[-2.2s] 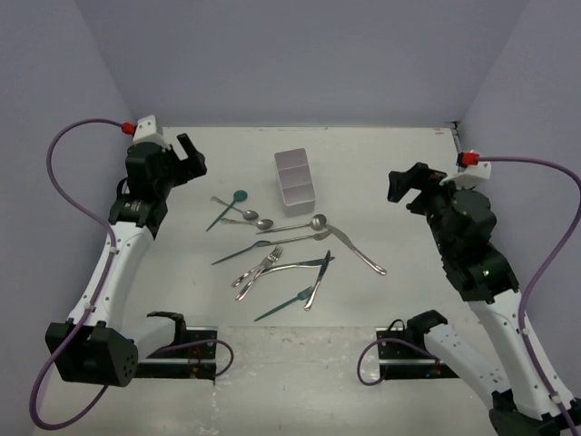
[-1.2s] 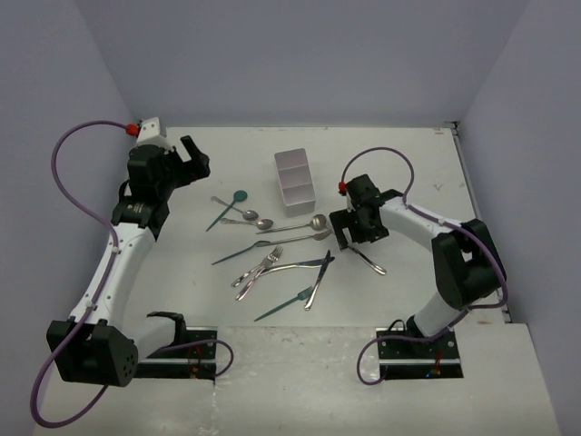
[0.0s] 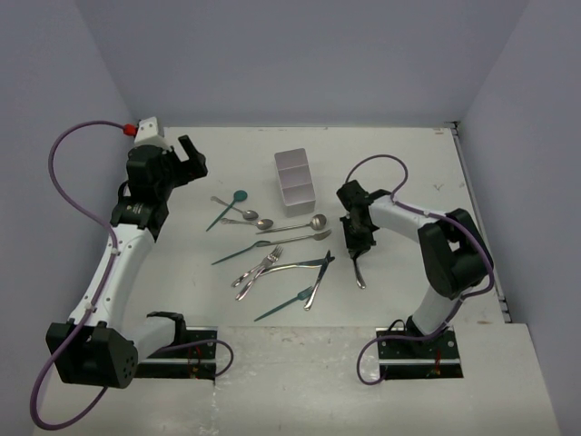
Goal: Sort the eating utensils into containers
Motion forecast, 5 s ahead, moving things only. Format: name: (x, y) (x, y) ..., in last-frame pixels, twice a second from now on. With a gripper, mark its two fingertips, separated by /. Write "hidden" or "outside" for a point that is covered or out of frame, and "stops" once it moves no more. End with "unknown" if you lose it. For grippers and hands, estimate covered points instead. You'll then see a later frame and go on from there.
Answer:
silver knife with broad blade: (355, 253) (348, 225) (330, 171) (300, 121) (291, 139) (302, 155) (308, 159) stops
robot's left gripper: (171, 166)/(203, 156) (208, 165)/(238, 163) (248, 170)/(274, 173) (234, 168)/(263, 169) (225, 171)/(255, 170) (223, 172)/(254, 171) (220, 185)/(250, 182) (225, 198)/(254, 195) (260, 264)/(286, 274) (263, 305)/(287, 327) (279, 301)/(293, 315)
robot's right gripper: (353, 256)/(356, 256) (352, 228)/(355, 228) (331, 183)/(333, 183) (295, 124)/(297, 124) (288, 144)/(291, 144) (279, 140)/(307, 137) (324, 190)/(354, 200) (305, 269)/(337, 273) (318, 271)/(350, 282) (347, 261)/(377, 277) (352, 265)/(382, 280)

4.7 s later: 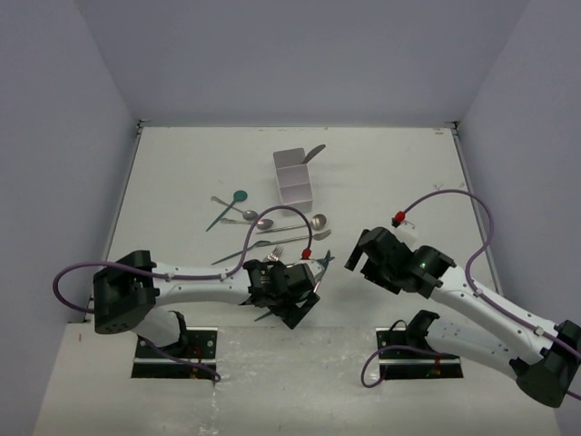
teal plastic fork: (285, 303) (287, 306) hidden (296, 134) (307, 159) (306, 168) (307, 178) stops
robot's left gripper: (273, 297)/(296, 319) (287, 305)/(288, 306) (297, 248)/(297, 248) (297, 133)/(297, 133) (311, 156)/(311, 156) (308, 166)/(309, 167) (298, 161)/(322, 181) (249, 184)/(283, 184) (216, 235)/(247, 229) (214, 241)/(245, 234) (212, 241)/(244, 235)
robot's right gripper: (349, 263)/(379, 279) (353, 265)/(382, 280) (355, 236)/(384, 252) (362, 202)/(388, 217) (366, 201)/(392, 216) (365, 204)/(392, 219) (368, 209)/(396, 223) (328, 258)/(359, 266) (302, 278)/(332, 284) (310, 287)/(324, 290) (319, 288)/(320, 288)

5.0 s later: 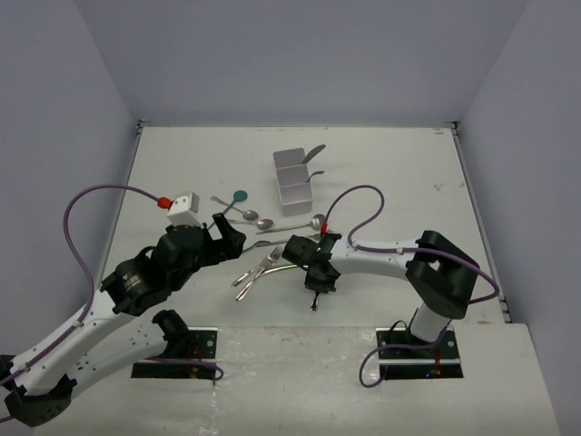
slim silver knife: (320, 281) (316, 220) (302, 142) (295, 134) (298, 146) (304, 155) (308, 161) stops
silver knife with curved handle: (296, 265) (296, 265) (296, 265) (296, 265) (296, 265) (296, 265) (296, 265) (296, 266) (300, 275) (301, 278) hidden
robot's left gripper: (212, 241)/(244, 235) (212, 239)/(244, 234) (213, 233)/(245, 229) (211, 232)/(243, 227) (211, 231)/(244, 226) (248, 227)/(279, 237) (285, 255)/(302, 277) (289, 259)/(304, 282) (291, 268)/(299, 278) (293, 280)/(297, 285) (293, 282)/(293, 282)
robot's right gripper: (319, 289)/(320, 289) (315, 242)/(316, 243) (299, 151)/(300, 151) (294, 139)/(294, 140) (285, 153)/(299, 158) (286, 130)/(317, 140) (352, 169)/(382, 181) (356, 186)/(386, 196) (355, 191)/(385, 201) (357, 194)/(387, 204) (366, 199)/(395, 210)

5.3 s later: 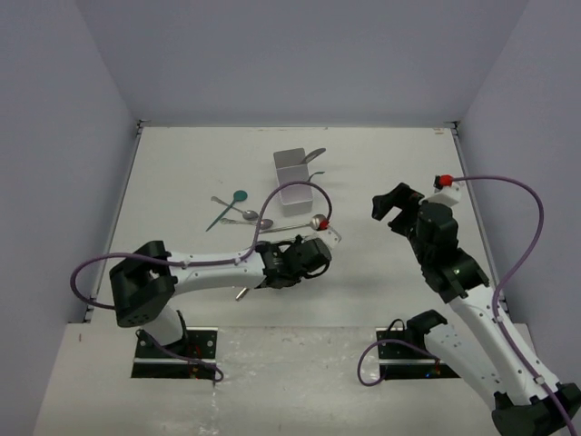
silver knife with curved handle: hidden (297, 154) (307, 126) (305, 132) (304, 148) (305, 157) stops
large silver fork: (260, 273) (260, 273) (260, 273) (260, 273) (260, 273) (260, 273) (260, 273) (260, 273) (264, 276) (276, 276) (302, 210)
robot's left gripper: (296, 258)/(296, 258) (292, 162)/(292, 162) (304, 130)/(304, 131) (303, 134)/(303, 134) (287, 140)/(307, 153) (281, 152)/(311, 170) (255, 266)/(284, 276) (245, 278)/(274, 286) (258, 278)/(271, 283) (277, 278)/(277, 278) (307, 200)/(307, 200)

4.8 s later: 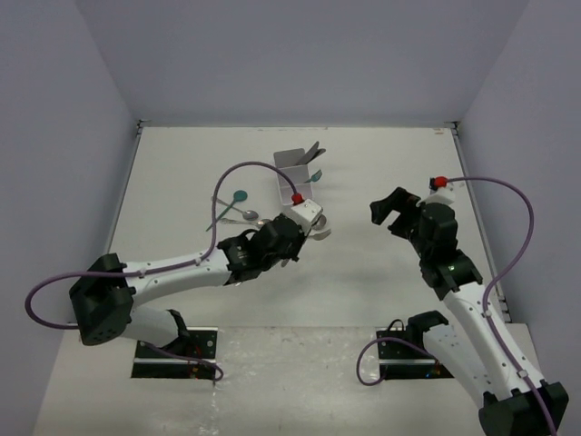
large silver fork: (300, 236) (306, 156) (306, 151) (305, 165) (308, 179) stops
small silver fork: (260, 265) (260, 265) (260, 265) (260, 265) (260, 265) (260, 265) (260, 266) (263, 269) (288, 206) (308, 159) (310, 162)
robot's left gripper: (303, 235)/(303, 235) (305, 152)/(305, 152) (307, 148)/(307, 148) (306, 164)/(307, 165) (291, 161)/(313, 183) (261, 200)/(289, 214) (255, 254)/(282, 267) (263, 265)/(266, 266) (294, 211)/(294, 211) (307, 149)/(307, 149) (313, 159)/(313, 159)
robot's right gripper: (373, 203)/(400, 214) (372, 204)/(399, 216) (373, 195)/(400, 209) (376, 194)/(403, 208) (378, 191)/(405, 205) (371, 200)/(398, 211) (365, 202)/(392, 213) (364, 203)/(391, 213) (367, 202)/(394, 212) stops

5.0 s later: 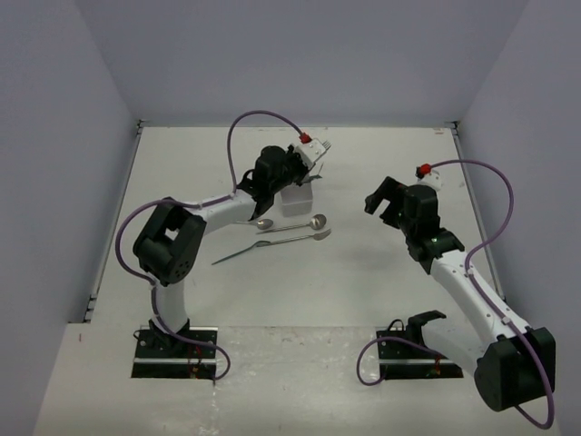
small silver fork: (310, 162) (309, 175) stops
teal plastic fork: (242, 252) (242, 252) (242, 252) (242, 252) (244, 252) (244, 248) hidden (310, 158) (307, 162) (307, 173) (308, 177)
robot's left gripper: (313, 159)/(313, 159) (290, 147)/(313, 172) (248, 203)/(276, 217) (234, 248)/(261, 258) (247, 247)/(255, 250) (248, 248)/(248, 248) (284, 169)/(284, 169) (320, 150)/(320, 150) (316, 155)/(316, 155) (301, 154)/(322, 175) (300, 189)/(318, 215)
robot's right gripper: (368, 198)/(395, 210) (368, 196)/(395, 208) (364, 196)/(390, 206) (360, 198)/(385, 208) (359, 199)/(385, 208) (359, 198)/(384, 208) (363, 196)/(390, 206) (373, 193)/(399, 206) (378, 190)/(405, 204) (384, 189)/(410, 202) (385, 189)/(411, 202)

